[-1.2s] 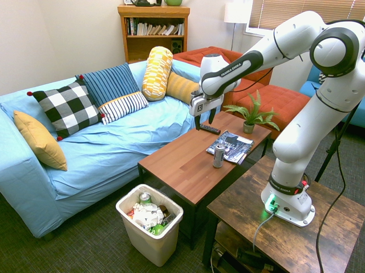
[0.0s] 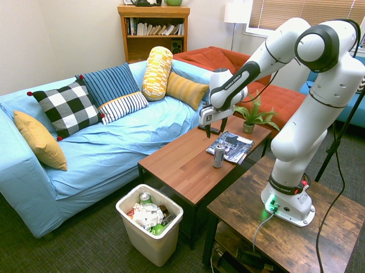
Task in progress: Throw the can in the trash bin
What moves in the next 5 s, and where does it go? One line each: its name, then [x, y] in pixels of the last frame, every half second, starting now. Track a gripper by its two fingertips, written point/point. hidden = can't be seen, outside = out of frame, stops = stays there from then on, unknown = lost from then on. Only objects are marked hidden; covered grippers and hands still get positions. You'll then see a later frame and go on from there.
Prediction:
silver drink can: [218, 156] [218, 156] [218, 156] [218, 156] [218, 156] [215, 152] [210, 147] [203, 142] [181, 138] [161, 137] [151, 147]
robot gripper: [209, 138]/[221, 131] [212, 144]/[224, 138] [212, 148]/[225, 143] [210, 153]/[223, 147] [211, 155]/[224, 150] [209, 153]/[220, 147] [205, 148]/[215, 144] [201, 144]/[208, 140] [178, 140]/[186, 135] [158, 139]/[166, 133] [148, 149]/[156, 143]

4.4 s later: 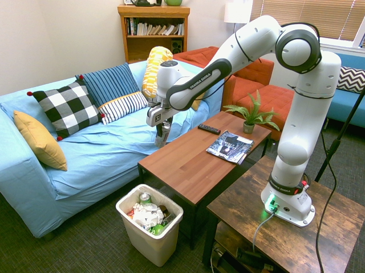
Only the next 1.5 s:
silver drink can: [163, 135] [153, 145] [143, 155] [134, 165]
robot gripper: [160, 136]/[168, 131] [150, 147]/[158, 141] [140, 158]/[148, 152] [131, 168]/[139, 161]

